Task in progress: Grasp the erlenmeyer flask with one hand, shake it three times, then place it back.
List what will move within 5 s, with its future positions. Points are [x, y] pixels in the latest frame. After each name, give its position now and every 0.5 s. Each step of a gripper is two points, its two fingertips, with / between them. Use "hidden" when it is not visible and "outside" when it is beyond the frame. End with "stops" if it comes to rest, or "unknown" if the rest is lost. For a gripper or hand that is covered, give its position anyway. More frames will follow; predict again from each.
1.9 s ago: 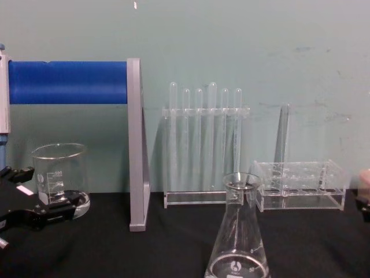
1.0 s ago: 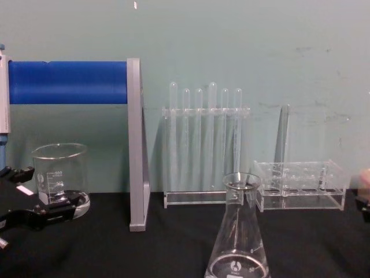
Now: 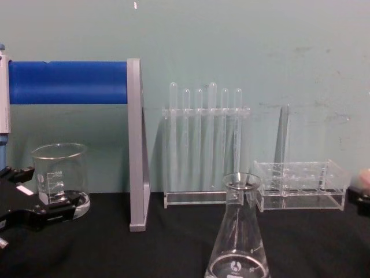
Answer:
glass erlenmeyer flask: [238, 244] [238, 244] [238, 244] [238, 244] [238, 244] [238, 244] [238, 244] [238, 244] [242, 240] [254, 219] [273, 177]
right gripper: [350, 193]/[369, 175] [311, 215]/[345, 197] [275, 226]/[316, 206] [247, 222]/[287, 200] [232, 216]/[271, 193] [223, 213]/[261, 191] [213, 209]/[251, 188] [218, 205]/[244, 190] [224, 198]/[243, 188] [236, 173]/[256, 165] [254, 129]/[277, 121]

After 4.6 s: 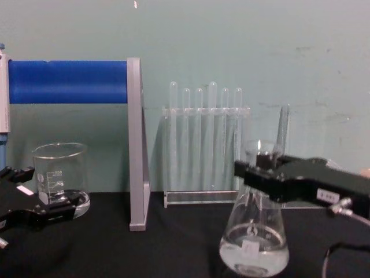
glass erlenmeyer flask: [256, 215] [277, 168] [282, 169] [268, 177] [245, 186] [186, 201] [152, 212] [195, 200] [270, 173] [327, 164] [286, 173]
right gripper: [238, 169]/[259, 160] [258, 119]/[282, 111] [263, 120]/[287, 112] [249, 127]/[273, 119] [225, 135]/[249, 126] [162, 148]/[190, 136] [121, 159]/[152, 145] [169, 148]/[195, 136] [251, 126]/[275, 118] [310, 118]/[335, 111] [268, 125]/[294, 117]

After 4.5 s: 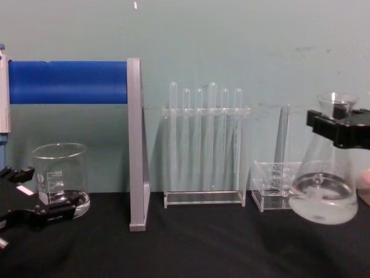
glass erlenmeyer flask: [327, 164] [286, 173] [246, 182] [205, 191] [185, 199] [184, 200] [256, 175] [316, 163] [335, 164] [299, 170] [231, 187]
right gripper: [310, 118]/[335, 111] [268, 125]/[294, 117] [226, 132]/[252, 123] [184, 139]/[210, 130] [160, 146]/[188, 136] [157, 148]/[185, 137] [236, 127]/[260, 119] [299, 116]/[324, 110] [319, 118]/[344, 112] [284, 123]/[309, 116] [212, 137]/[238, 128]

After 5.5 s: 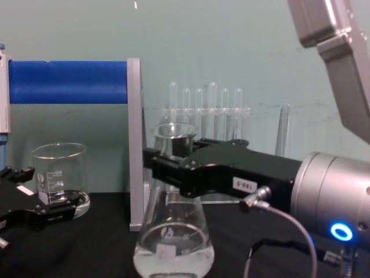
glass erlenmeyer flask: [174, 210] [193, 205] [212, 200] [279, 176] [321, 168] [327, 169] [266, 178] [251, 182] [245, 197] [238, 215] [234, 229]
right gripper: [147, 158]/[175, 146] [167, 155]/[194, 144] [187, 152]/[212, 141] [259, 130]/[283, 122] [304, 123]/[328, 116] [311, 123]/[336, 116] [247, 131]/[271, 123] [231, 135]/[256, 127] [225, 150]/[249, 142] [219, 168]/[242, 161] [214, 182]/[237, 175]

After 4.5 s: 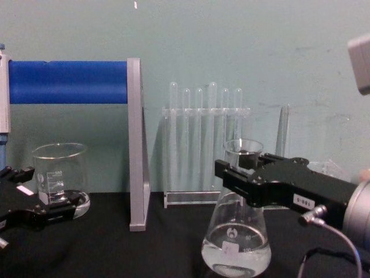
glass erlenmeyer flask: [238, 215] [234, 229] [229, 242] [228, 247] [228, 247] [226, 249] stops
right gripper: [219, 168]/[242, 161] [214, 182]/[237, 175] [210, 197]/[233, 190] [209, 202]/[232, 195] [210, 202]/[232, 194] [203, 205]/[240, 190] [206, 213]/[250, 192] [223, 229]/[265, 203] [270, 215]/[311, 190] [308, 183]/[353, 160] [313, 180]/[361, 155]

